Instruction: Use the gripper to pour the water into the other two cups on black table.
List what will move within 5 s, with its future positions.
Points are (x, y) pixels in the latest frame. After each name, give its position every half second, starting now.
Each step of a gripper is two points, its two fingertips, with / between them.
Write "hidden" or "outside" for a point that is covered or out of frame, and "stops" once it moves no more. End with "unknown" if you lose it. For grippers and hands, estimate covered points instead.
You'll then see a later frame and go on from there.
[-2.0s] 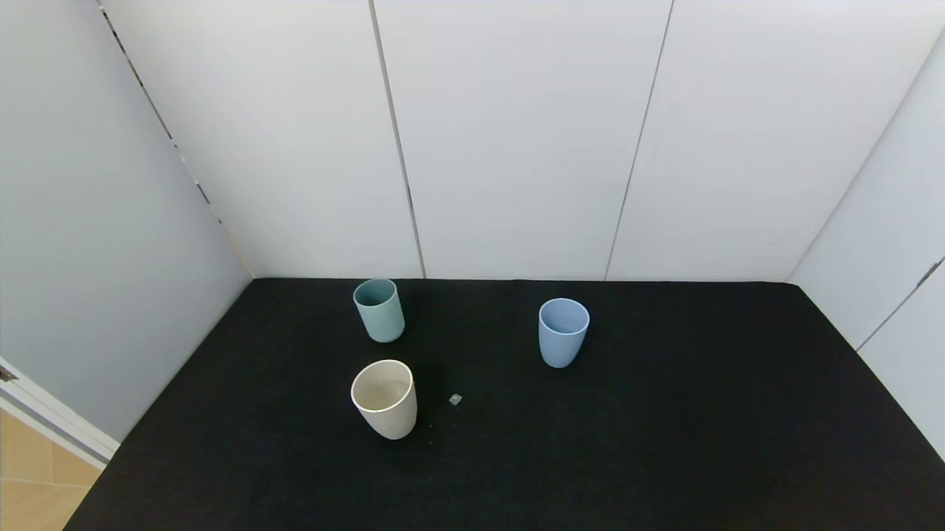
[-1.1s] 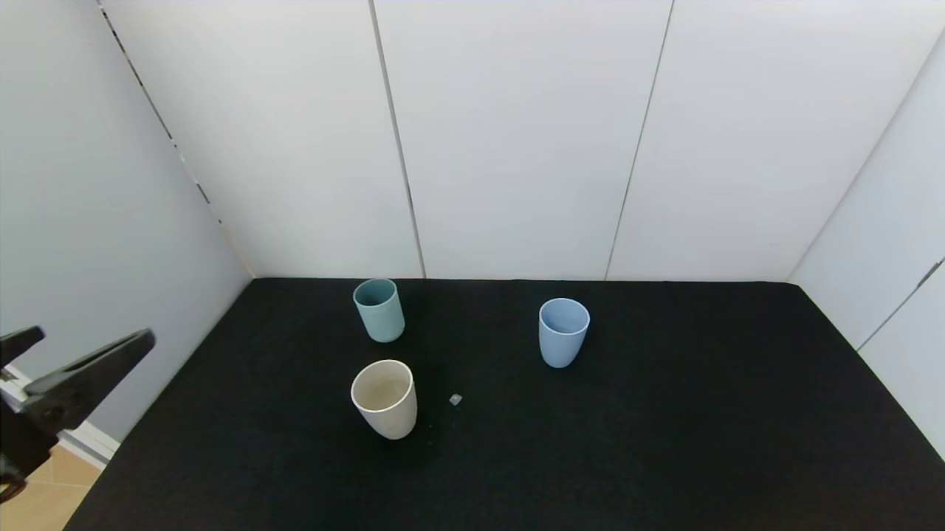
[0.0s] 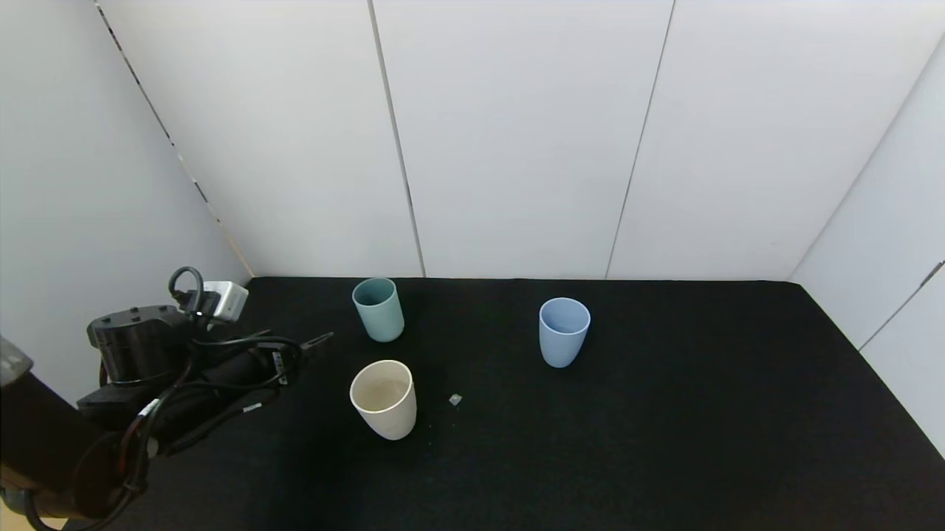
teal cup: (380, 310) (380, 310) (380, 310) (380, 310) (380, 310) (377, 308) (374, 306) (363, 293) (330, 280) (303, 299) (279, 329)
robot's left gripper: (267, 337)/(326, 338) (304, 351)/(357, 358) (327, 329)/(376, 336) (343, 317)/(390, 324) (349, 308)/(395, 315) (357, 303)/(390, 308) (358, 303)/(387, 308) (345, 290)/(377, 294) (314, 274)/(348, 279) (270, 276)/(309, 285) (253, 315)/(294, 333)

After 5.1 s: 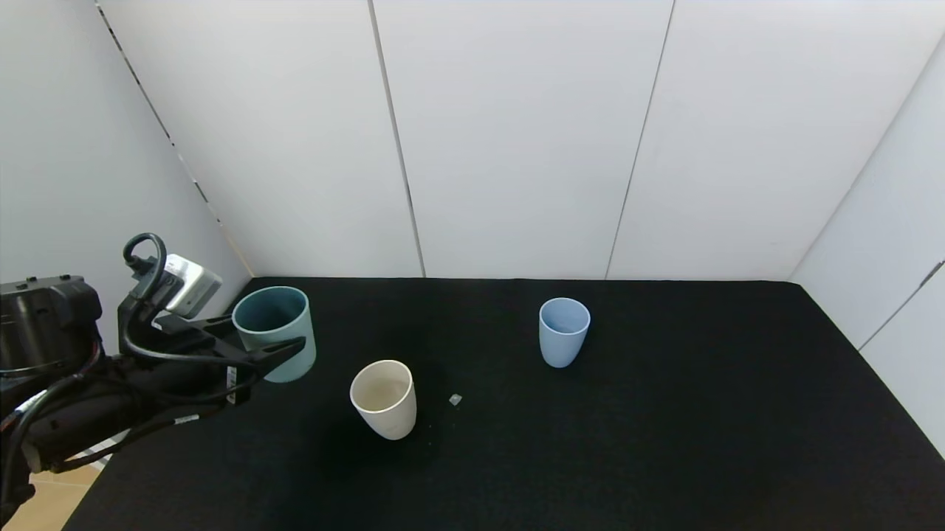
teal cup: (276, 333) (301, 365) (304, 385) (310, 378) (319, 372) (324, 370) (326, 369) (327, 368) (329, 365) (332, 360) (334, 356)
robot's left gripper: (255, 320)/(295, 339) (284, 352)/(321, 380) (284, 368)/(317, 401) (288, 359)/(318, 394) (302, 351)/(329, 390) (303, 352)/(327, 392) (305, 344)/(326, 387) (308, 339)/(323, 385) (303, 344)/(313, 393) (311, 339)/(317, 388) (317, 331)/(322, 380)

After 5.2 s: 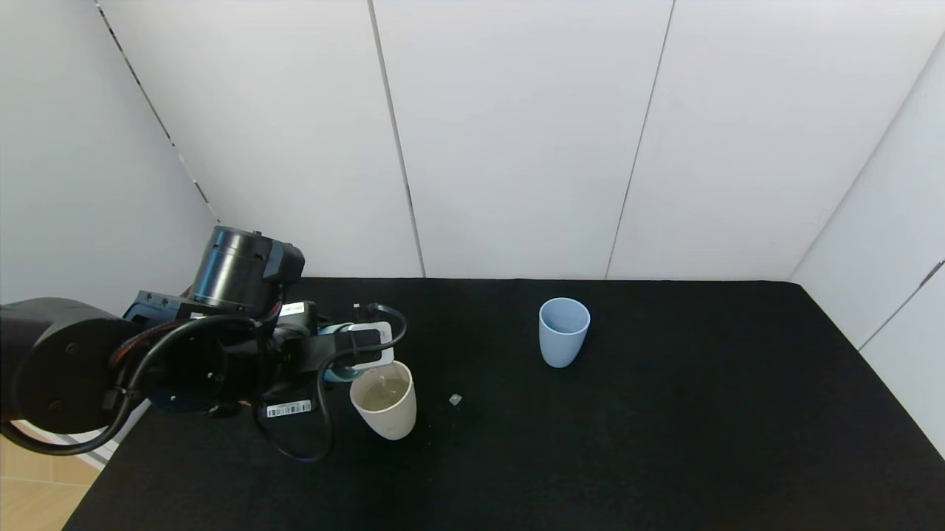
teal cup: (335, 354) (334, 353) (334, 360) (312, 341) (296, 309) (334, 268) (404, 254) (451, 268) (497, 282) (511, 280) (513, 276)
robot's left gripper: (319, 329)/(324, 378) (317, 326)/(321, 376) (322, 335)/(328, 384) (308, 331)/(320, 377) (273, 301)/(298, 342) (301, 244)/(334, 280) (393, 220)/(431, 247) (465, 237)/(501, 261) (489, 268)/(519, 296) (489, 270)/(512, 302) (493, 260)/(513, 296)

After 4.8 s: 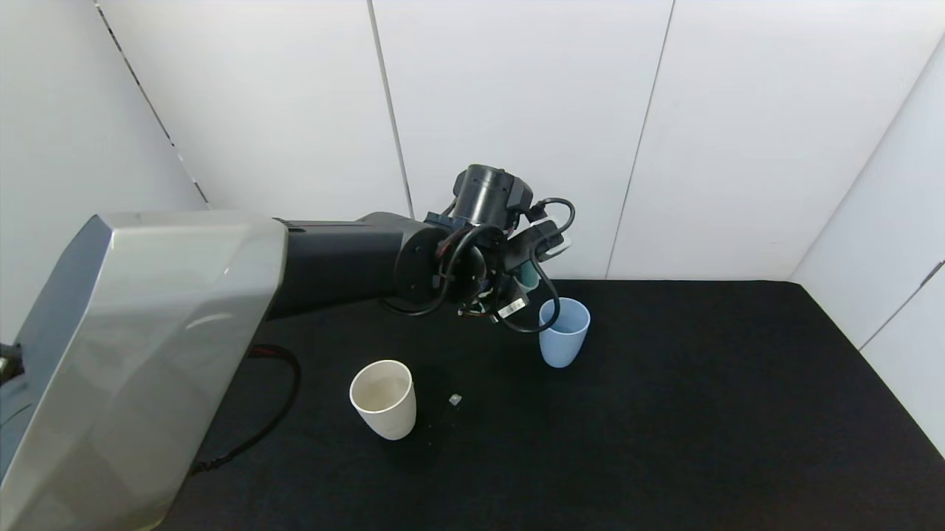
robot's left gripper: (490, 260)/(511, 295) (498, 260)/(516, 297) (505, 260)/(520, 298) (508, 259)/(520, 299) (514, 260)/(523, 301) (516, 252)/(522, 293) (519, 252)/(522, 293) (519, 248)/(520, 289) (520, 239)/(522, 281) (522, 240)/(532, 280) (511, 245)/(538, 280)

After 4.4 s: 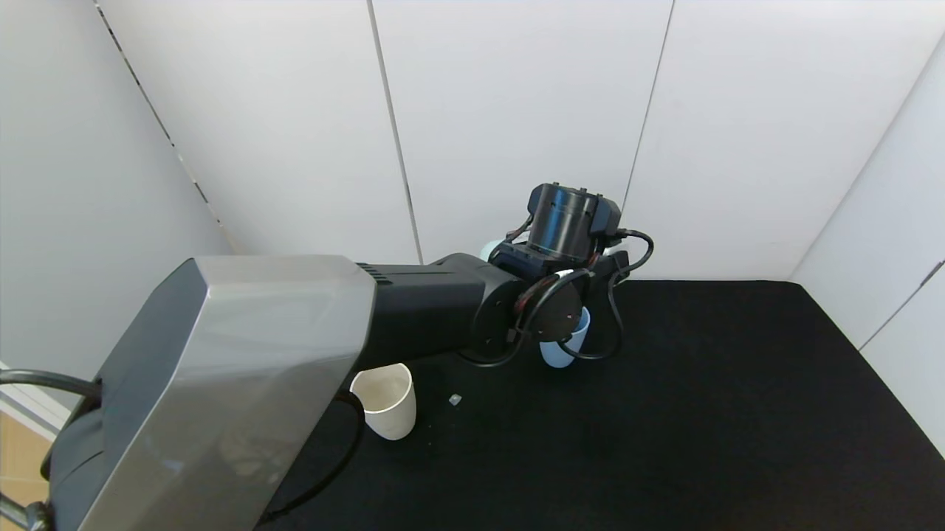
teal cup: (521, 271) (510, 270) (499, 269) (488, 272) (475, 329) (482, 387) (490, 416) (497, 413) (501, 422) stops
robot's left gripper: (524, 237)/(532, 278) (514, 244)/(536, 280) (488, 251)/(530, 273) (456, 266)/(505, 279) (445, 322)/(495, 326) (452, 386)/(501, 395) (461, 413)/(507, 427) (469, 407)/(513, 423) (474, 416)/(517, 433) stops

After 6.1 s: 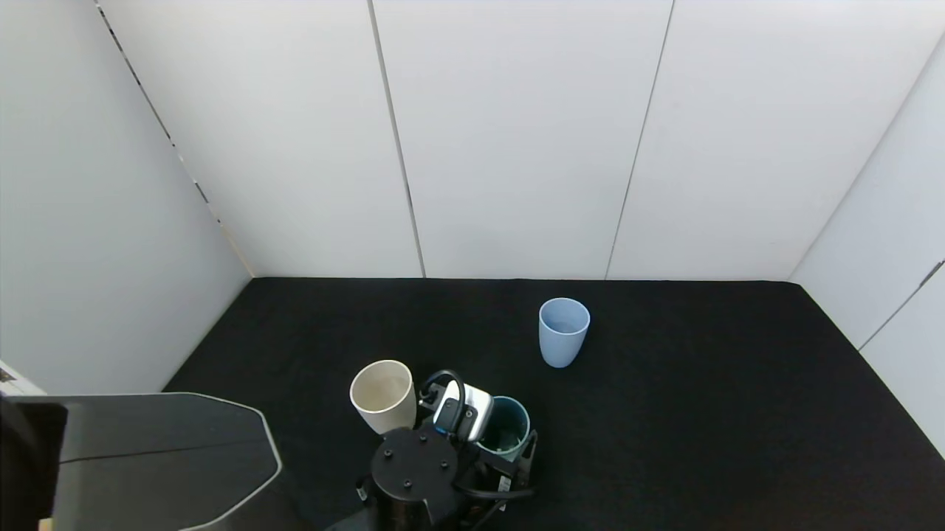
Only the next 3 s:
robot's left gripper: (461, 408)/(527, 436) (423, 380)/(498, 410) (335, 361)/(425, 388) (209, 376)/(315, 396) (70, 425)/(184, 437) outside outside

